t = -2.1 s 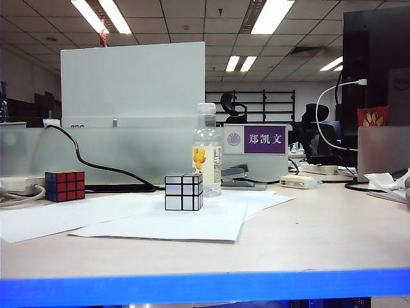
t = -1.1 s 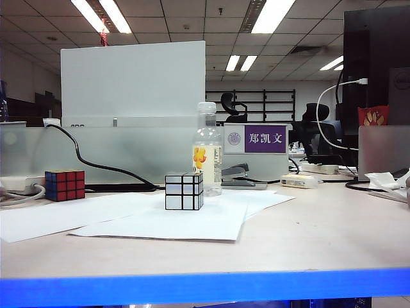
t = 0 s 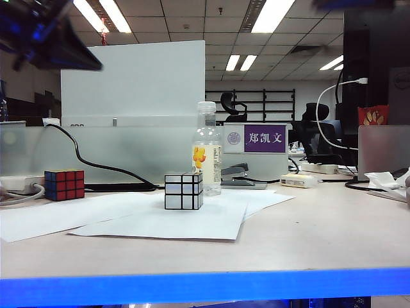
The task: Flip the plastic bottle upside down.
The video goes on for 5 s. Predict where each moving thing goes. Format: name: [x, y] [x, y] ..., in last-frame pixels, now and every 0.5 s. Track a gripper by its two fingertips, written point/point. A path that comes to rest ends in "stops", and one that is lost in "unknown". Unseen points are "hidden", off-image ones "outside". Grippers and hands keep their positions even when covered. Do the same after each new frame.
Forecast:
clear plastic bottle: [207, 150] [207, 150] [207, 150] [207, 149] [207, 146] [202, 136] [229, 26] hidden hidden hidden hidden
robot's left gripper: [101, 67]/[102, 66] [110, 59]/[111, 59] [111, 53]/[112, 53] [113, 44]/[113, 44] [113, 36]/[114, 35] [114, 31]/[114, 30] outside outside outside stops
robot's right gripper: [309, 8]/[316, 13] [235, 81]/[271, 89] [205, 92]/[236, 96] [199, 118]/[228, 118] [187, 121]/[217, 122] [201, 115]/[213, 118] outside outside stops

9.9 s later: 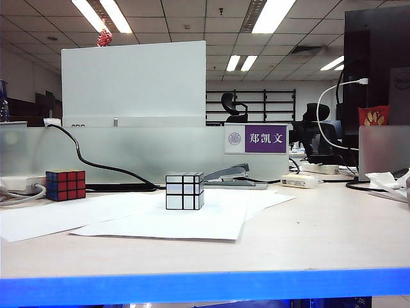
clear plastic bottle: hidden hidden hidden [90, 7] [96, 56] [102, 97] [111, 137] [114, 149] [115, 149] [119, 149] [120, 150]
robot's left gripper: outside outside outside outside [112, 14]/[118, 5] [108, 71]/[116, 65] [121, 113]/[129, 110] [123, 117]/[130, 115] [123, 117]/[130, 115] [126, 109]/[140, 102] [127, 77]/[141, 69]

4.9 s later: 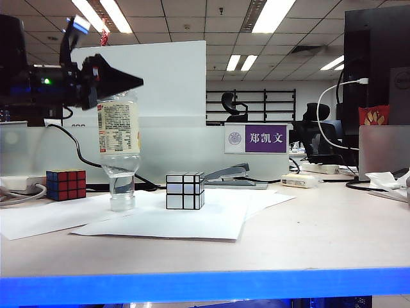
robot's left gripper: [128, 91]/[143, 82] [116, 5]/outside outside outside outside outside outside outside outside outside outside
robot's right gripper: outside outside outside outside outside outside outside outside [385, 5]/[388, 7] stops

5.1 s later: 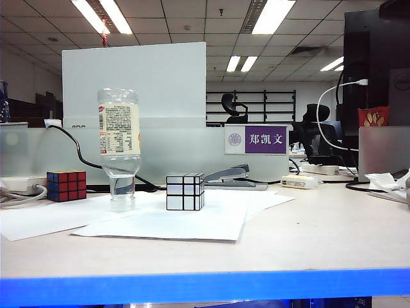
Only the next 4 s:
robot's right gripper: [385, 5]/[388, 7] [385, 5]/[388, 7] [385, 5]/[388, 7] [394, 10]/[396, 12] outside outside outside outside outside

